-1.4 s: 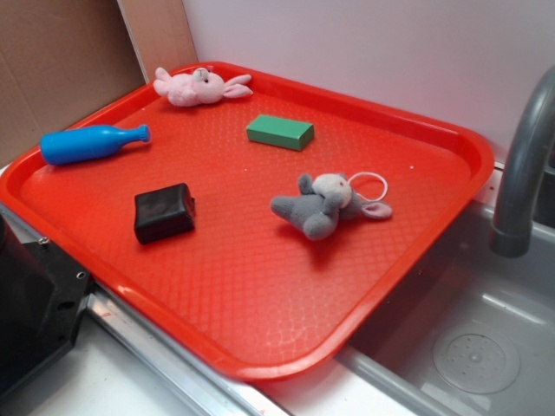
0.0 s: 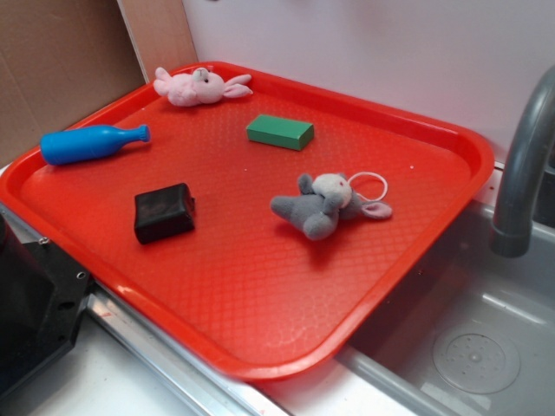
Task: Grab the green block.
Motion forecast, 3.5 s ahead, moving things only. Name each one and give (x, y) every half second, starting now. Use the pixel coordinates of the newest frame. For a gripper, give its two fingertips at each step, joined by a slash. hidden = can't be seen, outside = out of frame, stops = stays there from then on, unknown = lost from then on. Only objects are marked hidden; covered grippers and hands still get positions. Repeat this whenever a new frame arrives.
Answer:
green block: (280, 132) (280, 132) (280, 132) (280, 132) (280, 132) (263, 113) (236, 81) (208, 49)
robot's right gripper: outside/(220, 4) (237, 53)/(212, 72) (257, 92)/(232, 116) (272, 106)/(254, 142) (284, 108)/(270, 140) (282, 120)/(268, 151) (274, 125)/(268, 149) (201, 61)/(217, 83)

